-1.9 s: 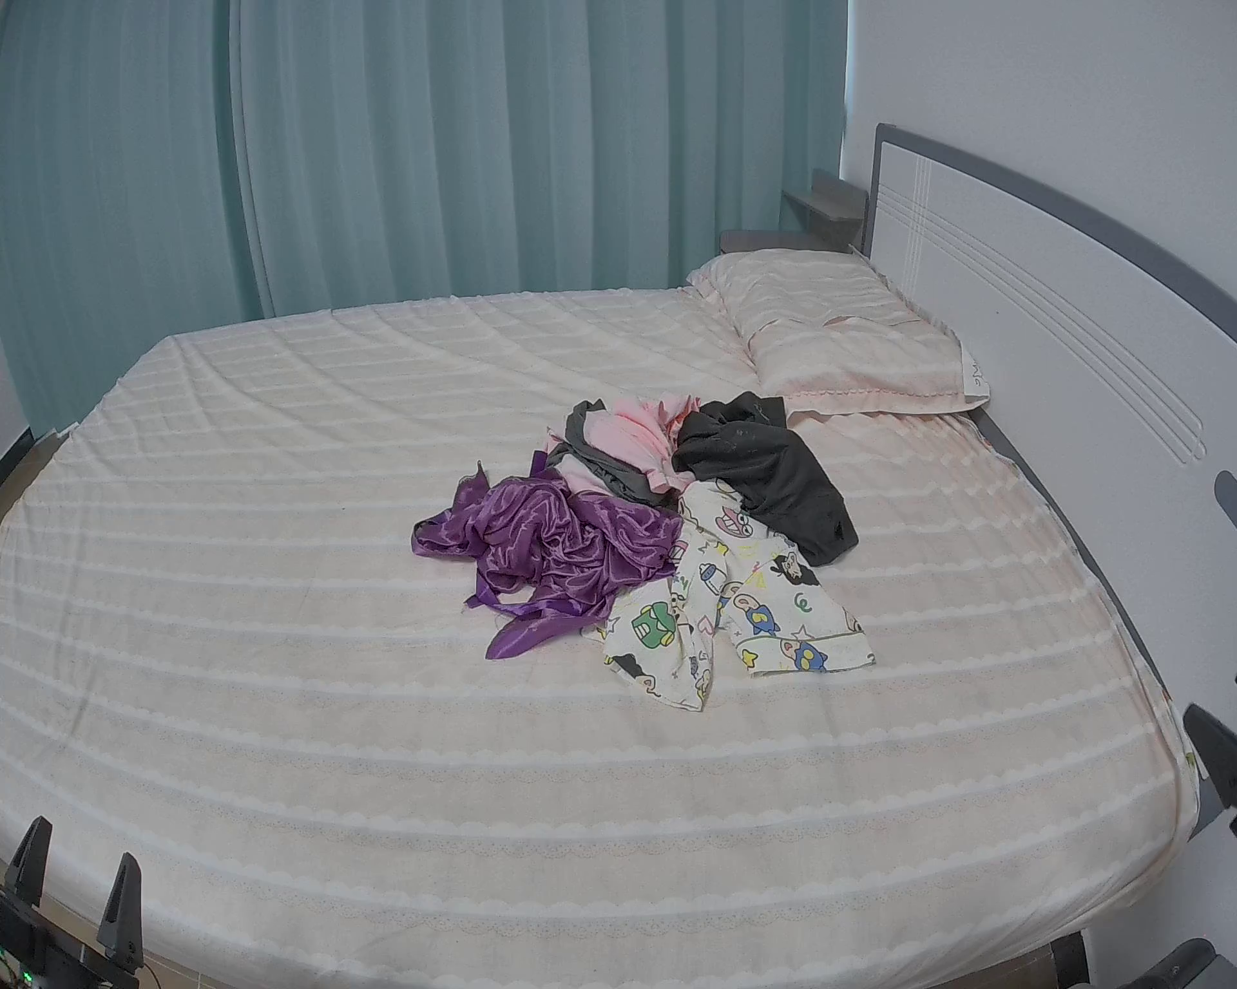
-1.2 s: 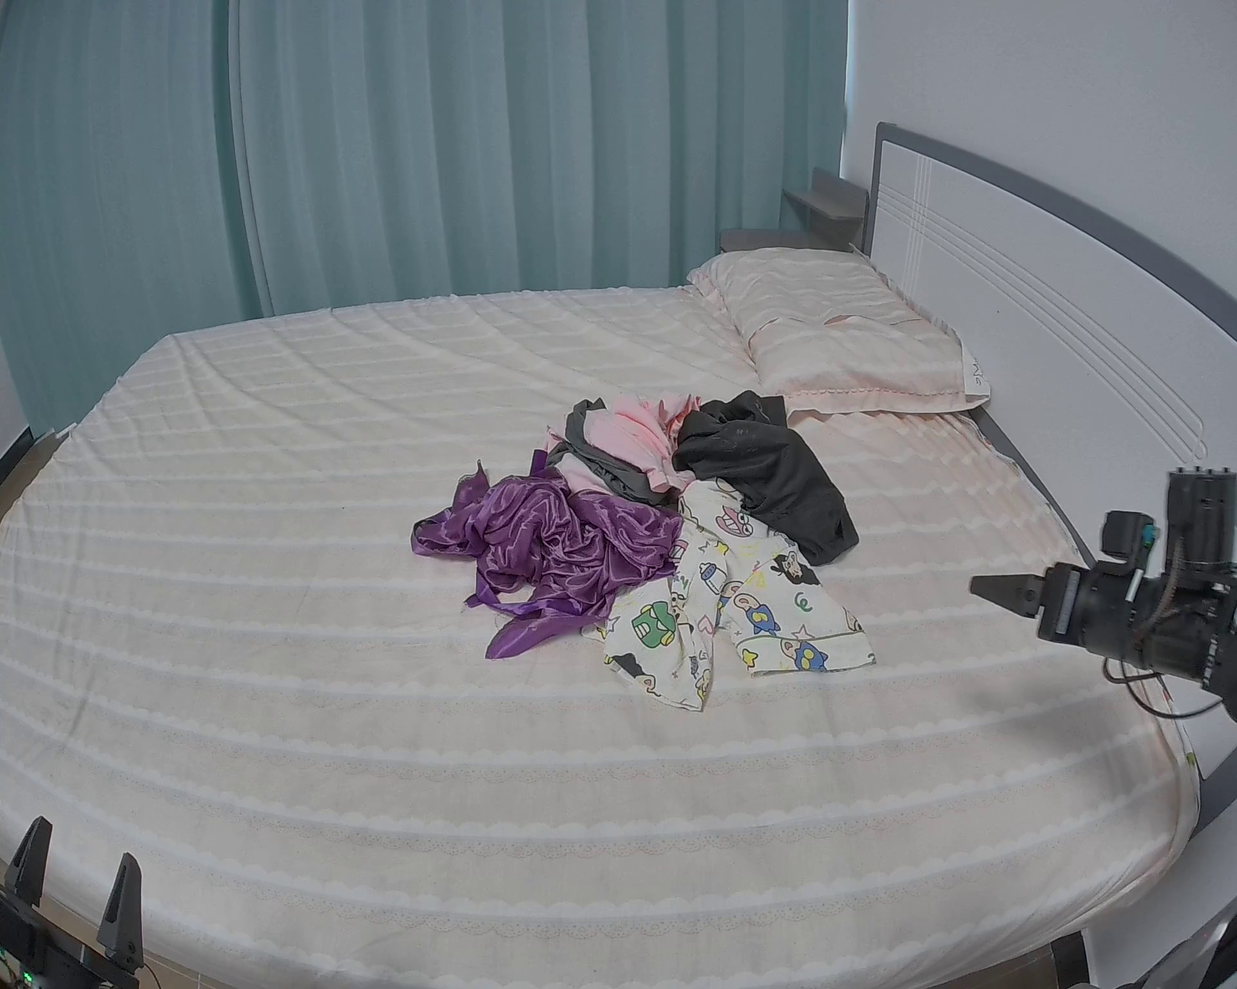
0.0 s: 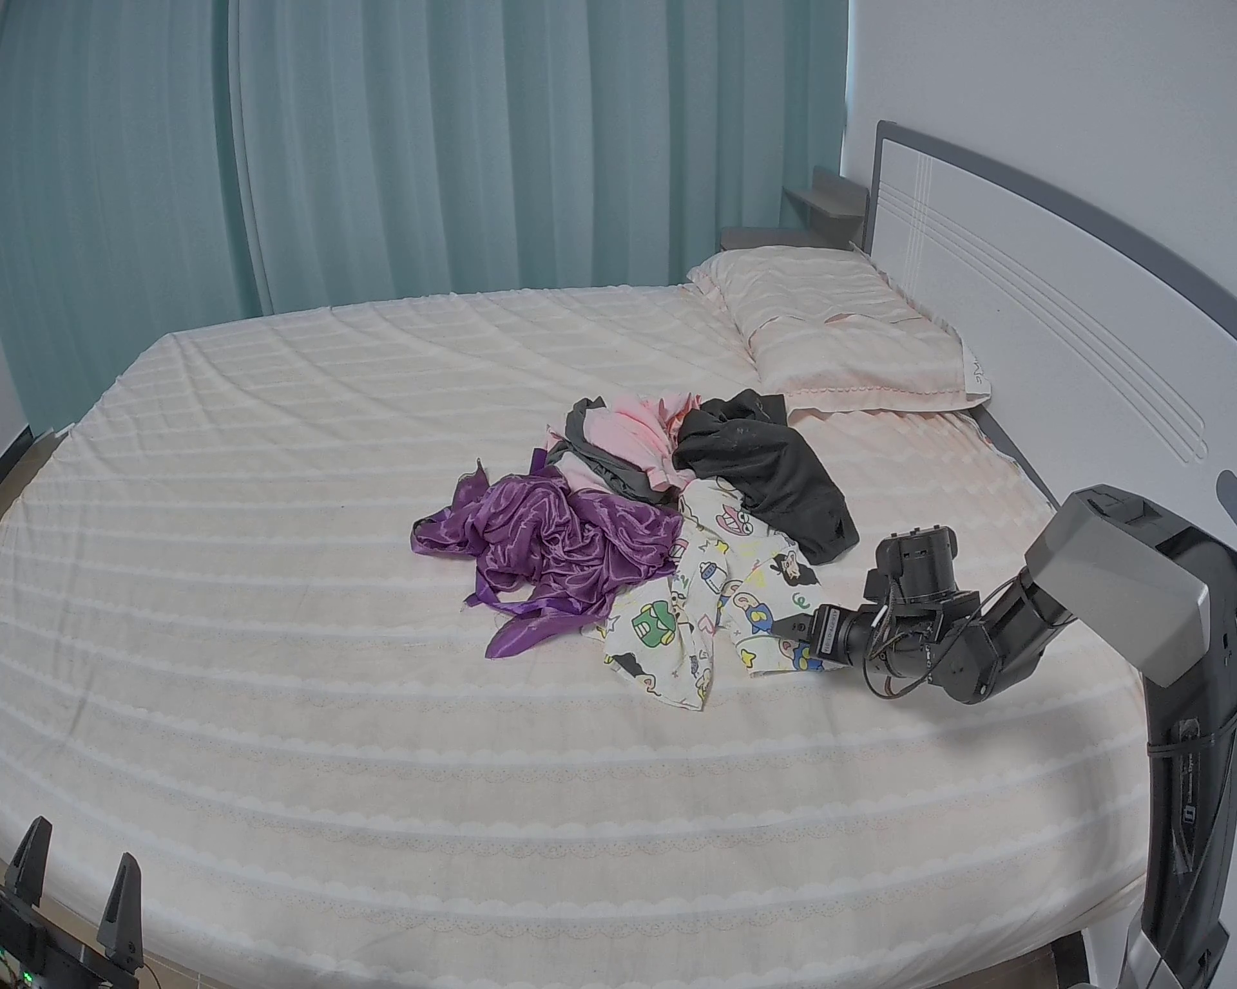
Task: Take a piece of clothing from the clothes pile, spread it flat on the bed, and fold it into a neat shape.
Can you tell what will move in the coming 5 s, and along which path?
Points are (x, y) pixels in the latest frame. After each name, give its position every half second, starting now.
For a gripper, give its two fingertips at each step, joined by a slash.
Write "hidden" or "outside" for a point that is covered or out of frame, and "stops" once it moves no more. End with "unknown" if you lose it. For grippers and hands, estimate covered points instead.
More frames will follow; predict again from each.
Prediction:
white cartoon-print pajama shirt: (723, 591) (719, 591) (721, 598) (745, 626) (771, 667) (780, 668) (783, 665) (787, 662) (810, 662) (847, 664) (883, 666)
robot's left gripper: (47, 821)/(129, 856) (47, 821)/(129, 856) (47, 821)/(129, 856) (47, 821)/(130, 858) (40, 807)/(125, 853) (98, 724)/(192, 819) (310, 698)/(408, 775) (499, 717)/(603, 753) (575, 725)/(677, 742) (604, 727)/(706, 740) (613, 704)/(715, 709)
robot's right gripper: (778, 626)/(844, 644) (775, 637)/(795, 641) (795, 648)/(801, 650) (834, 726)/(839, 728) (903, 757)/(907, 759) (938, 721)/(941, 723) (946, 700)/(948, 702) (943, 691)/(945, 694) (994, 678)/(993, 681) (1028, 586)/(1024, 590) (1059, 489)/(1054, 496)

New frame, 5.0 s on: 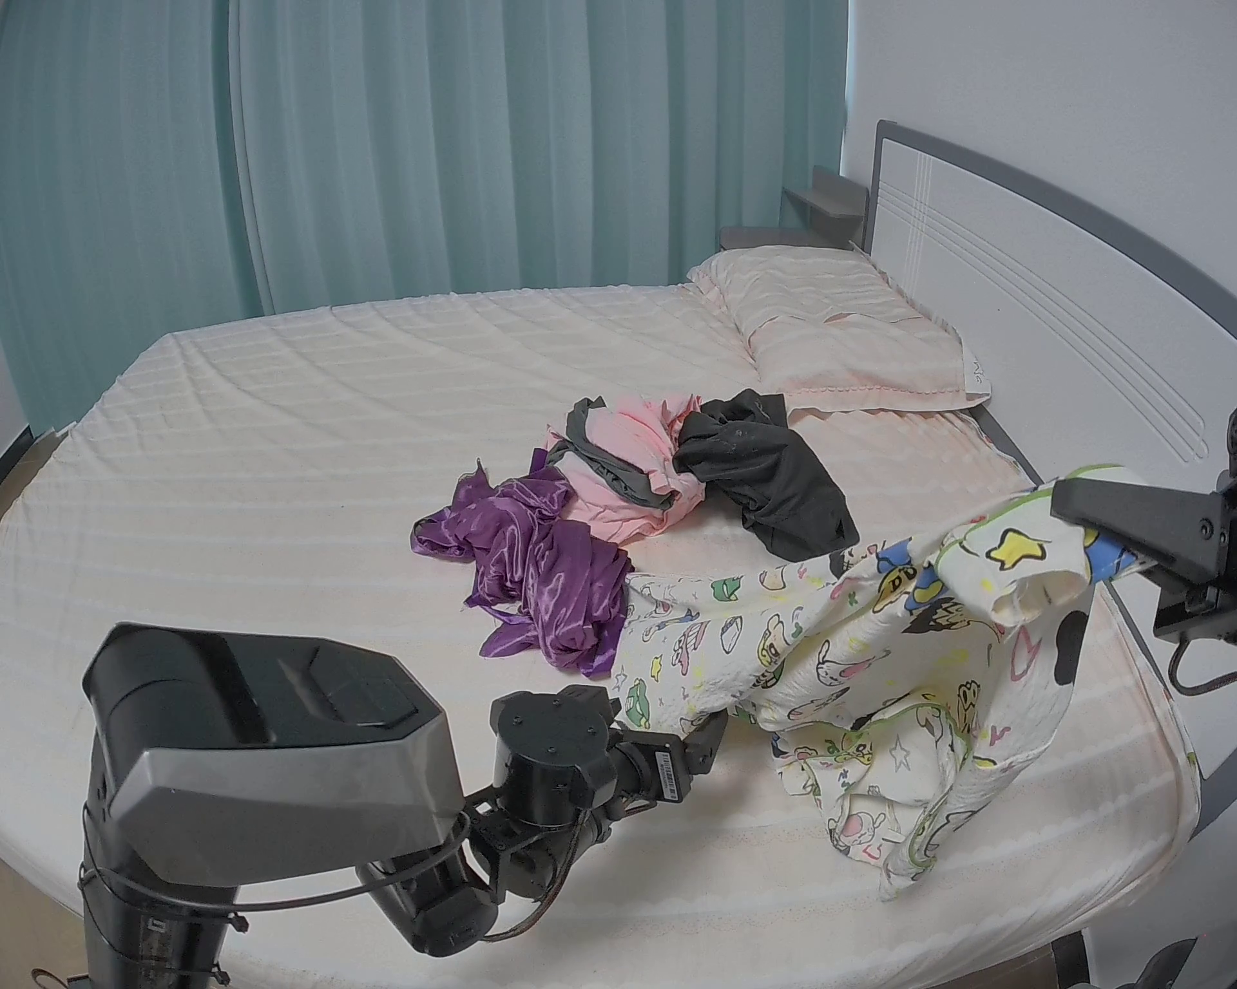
white cartoon-print pajama shirt: (883, 666) (868, 691) (812, 705) (773, 589) (711, 622) (690, 683) (671, 672) (667, 666) (686, 672) (710, 678) (728, 683)
robot's left gripper: (613, 704)/(715, 709) (652, 718)/(659, 718) (537, 650)/(543, 649) (395, 490)/(402, 488) (347, 555)/(353, 553) (374, 670)/(380, 668) (371, 693)/(377, 691) (371, 690)/(376, 688) (357, 673)/(363, 671) (350, 665)/(355, 662) (350, 664)/(355, 662)
robot's right gripper: (1059, 489)/(1054, 496) (1045, 505)/(1041, 513) (966, 560)/(967, 566) (951, 361)/(954, 368) (931, 452)/(936, 457) (904, 564)/(908, 570) (907, 575)/(911, 581) (907, 576)/(911, 581) (916, 565)/(920, 571) (919, 549)/(922, 554) (922, 537)/(925, 543)

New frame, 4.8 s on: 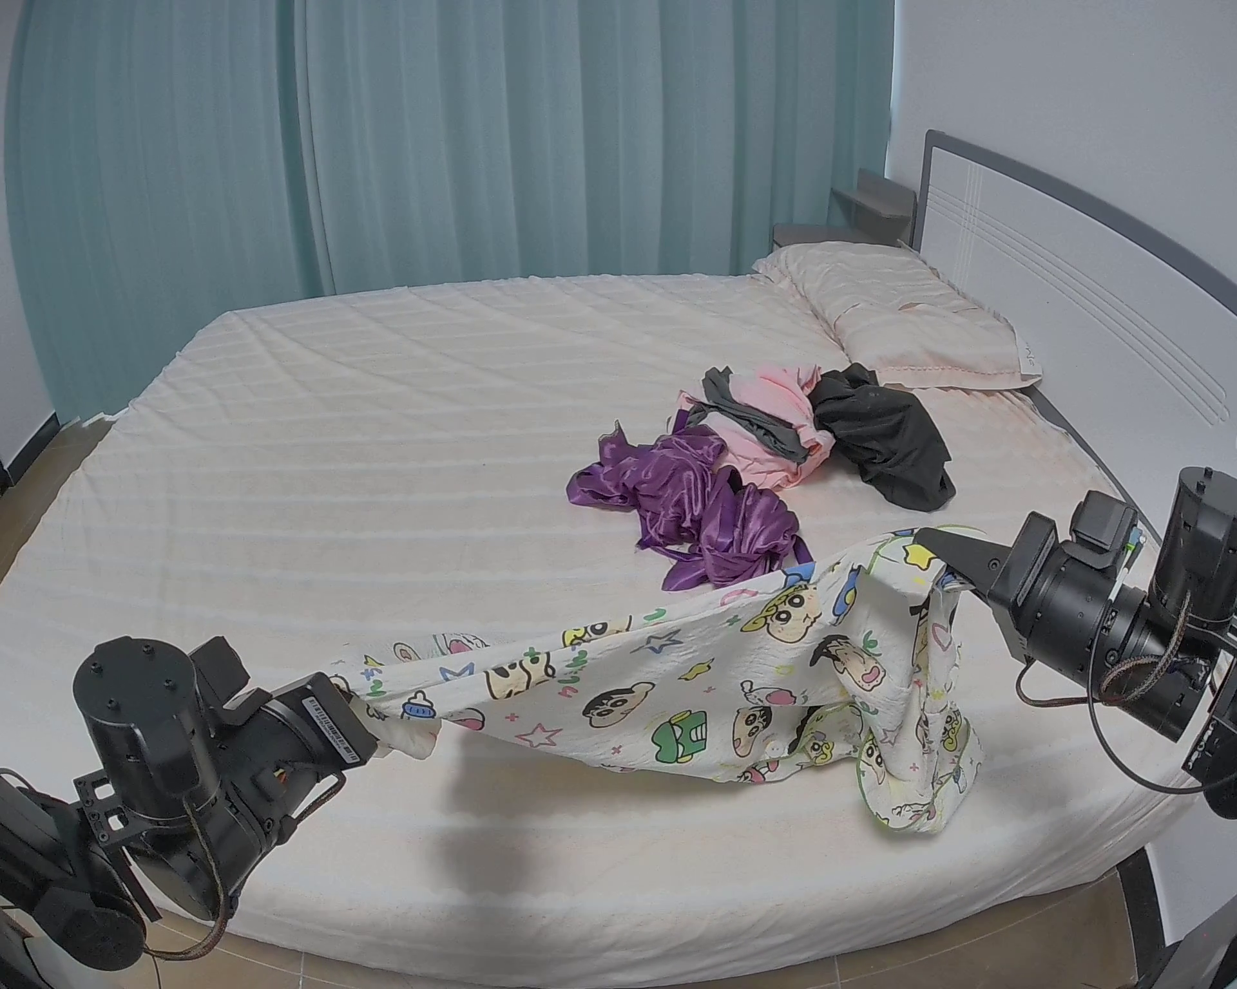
white cartoon-print pajama shirt: (725, 682) (732, 685) (739, 688) (741, 690) (741, 685) (741, 662) (738, 607) (724, 575) (707, 613) (700, 651) (700, 690)
robot's left gripper: (349, 664)/(355, 662) (350, 664)/(356, 662) (352, 666)/(357, 664) (353, 667)/(358, 664) (368, 670)/(374, 668) (339, 642)/(345, 640) (284, 547)/(289, 544) (285, 449)/(291, 444) (372, 436)/(378, 432) (427, 469)/(432, 465) (462, 512)/(467, 510)
robot's right gripper: (922, 537)/(925, 542) (922, 534)/(925, 540) (926, 526)/(929, 532) (931, 528)/(934, 534) (948, 532)/(951, 537) (1041, 501)/(1039, 506) (1149, 319)/(1145, 327) (1058, 238)/(1058, 246) (965, 275)/(967, 281) (930, 326)/(933, 331) (893, 395)/(897, 399)

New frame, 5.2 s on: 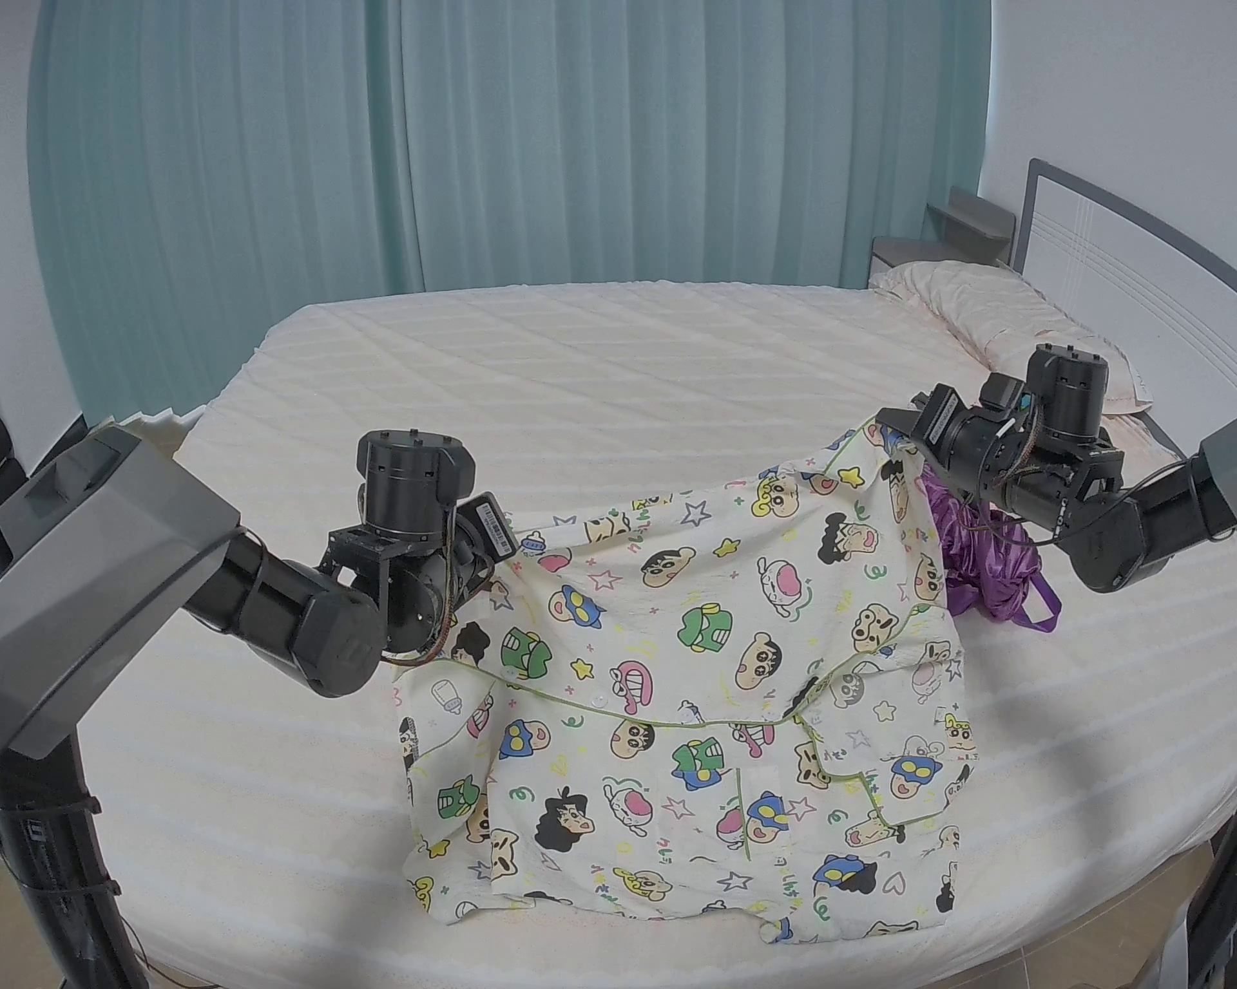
white cartoon-print pajama shirt: (700, 705) (695, 709) (692, 719) (696, 730) (688, 730) (688, 742) (688, 753) stops
robot's left gripper: (464, 526)/(469, 523) (471, 543)/(476, 541) (464, 548)/(469, 546) (458, 542)/(480, 530) (396, 552)/(469, 507) (380, 555)/(452, 511) (360, 615)/(434, 568) (359, 707)/(432, 652) (368, 730)/(442, 674) stops
robot's right gripper: (882, 417)/(886, 422) (866, 448)/(870, 452) (860, 463)/(864, 467) (854, 458)/(859, 464) (841, 423)/(887, 480) (852, 459)/(899, 516) (903, 578)/(951, 627) (937, 667)/(981, 706) (952, 700)/(995, 732) (932, 721)/(973, 750) (960, 730)/(962, 731)

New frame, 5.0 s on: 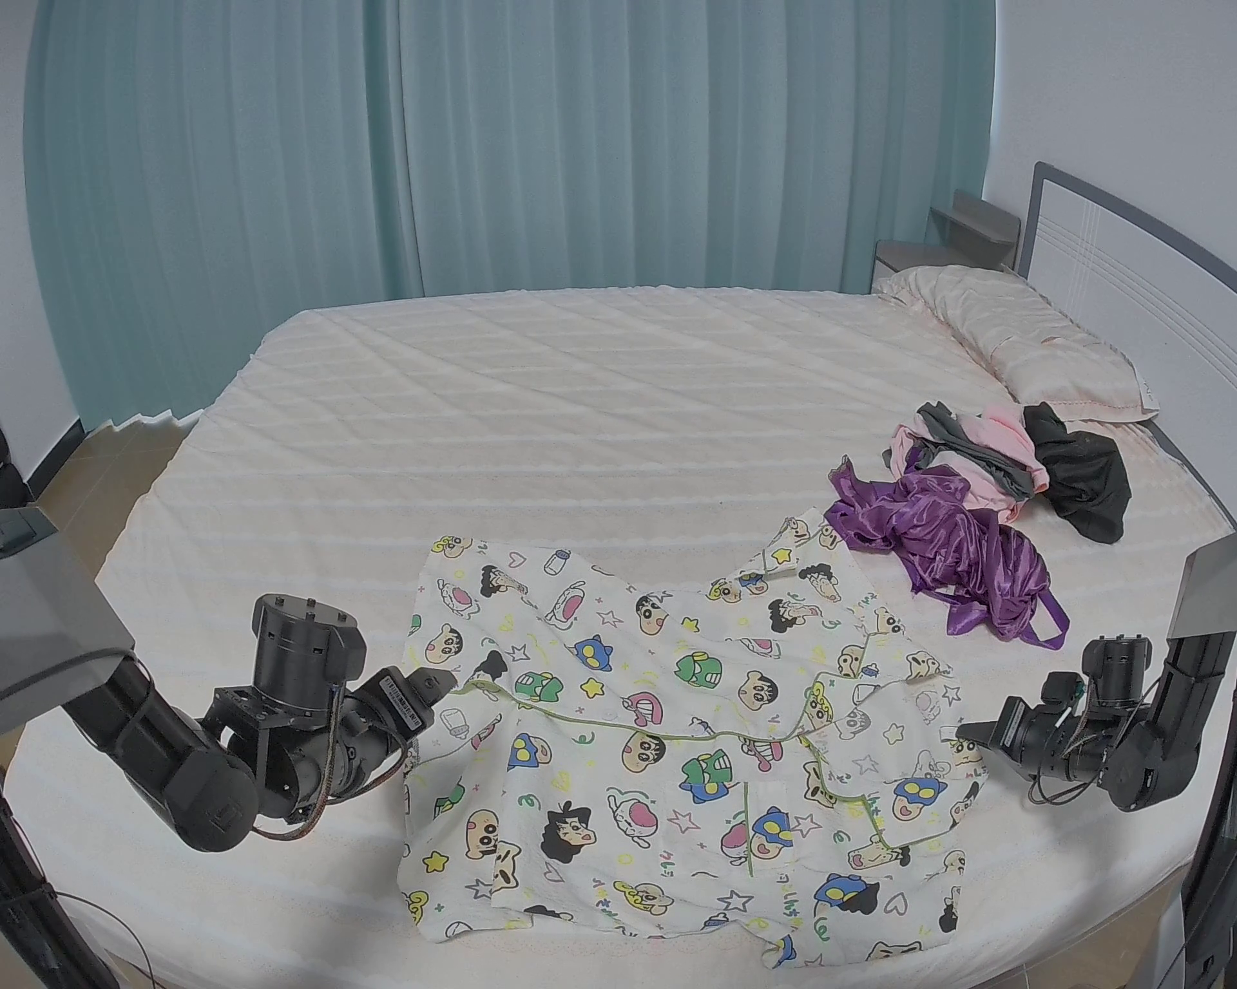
white cartoon-print pajama shirt: (688, 753) (701, 750) (711, 746) (712, 746) (711, 738) (710, 710) (709, 703) (705, 703) stops
robot's left gripper: (373, 737)/(448, 681) (385, 757)/(463, 705) (398, 791)/(481, 745) (384, 846)/(469, 808) (394, 881)/(477, 838) (406, 898)/(490, 856) (430, 875)/(491, 836) (414, 854)/(419, 852) (374, 861)/(379, 859) (335, 878)/(415, 851) (331, 861)/(417, 832)
robot's right gripper: (960, 730)/(962, 731) (1009, 719)/(1011, 721) (1032, 701)/(1041, 711) (1023, 679)/(1060, 717) (1013, 676)/(1052, 713) (1010, 675)/(1049, 712) (1005, 675)/(1045, 712) (1004, 675)/(1043, 712) (1004, 677)/(1043, 714) (1009, 673)/(1049, 710) (975, 702)/(1020, 731)

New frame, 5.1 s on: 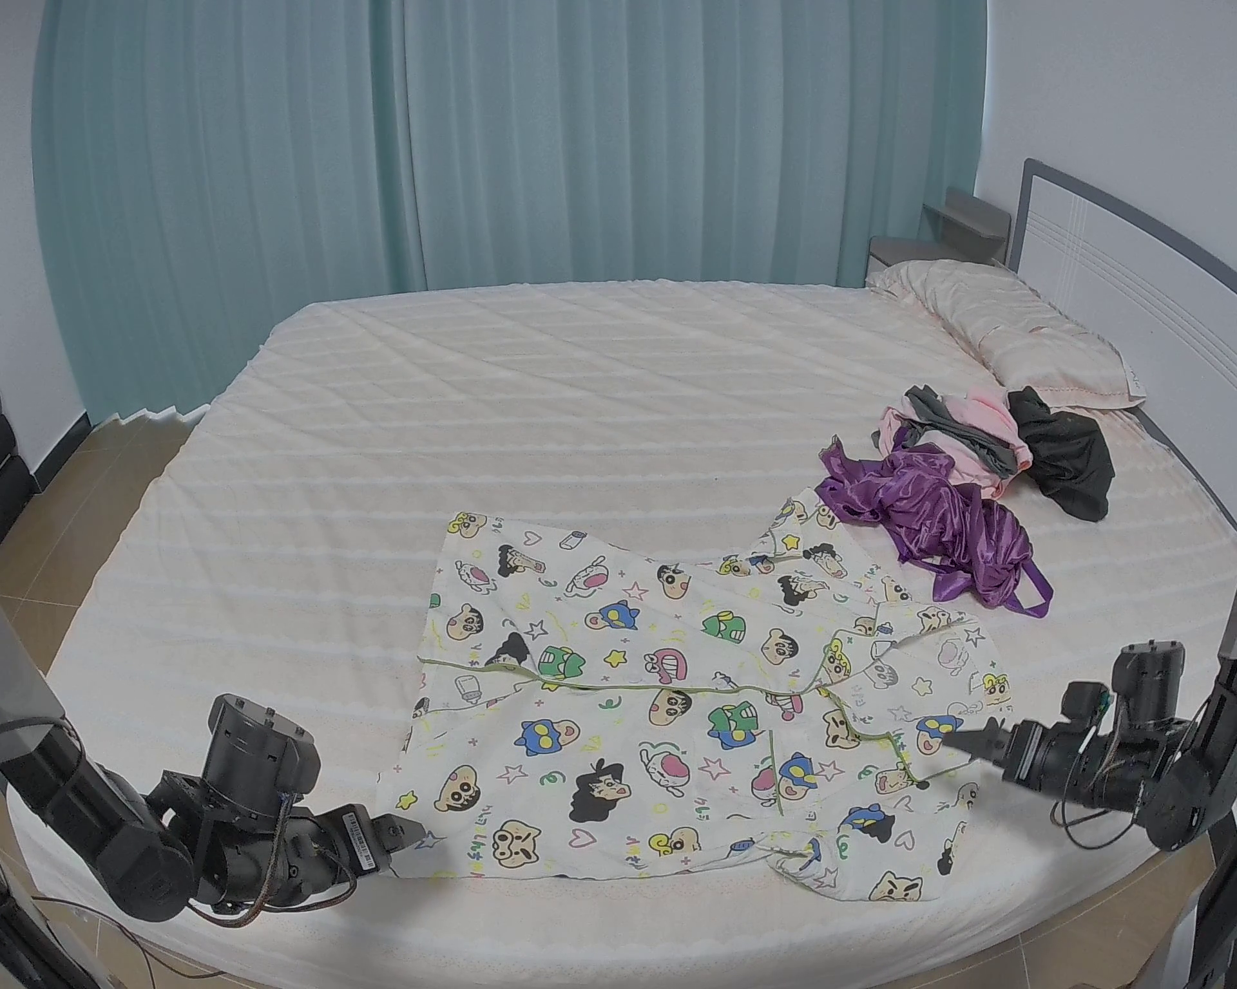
robot's left gripper: (331, 861)/(418, 833) (339, 867)/(428, 840) (340, 867)/(429, 841) (340, 867)/(429, 840) (349, 867)/(436, 837) (354, 870)/(440, 839) (357, 874)/(444, 845) stops
robot's right gripper: (951, 731)/(999, 754) (898, 836)/(956, 843) (891, 848)/(952, 853) (930, 806)/(933, 806) (937, 720)/(939, 722) (907, 695)/(954, 721) (924, 736)/(975, 761) (924, 771)/(930, 773) (926, 759)/(929, 760) (903, 735)/(954, 758) (906, 780)/(967, 775)

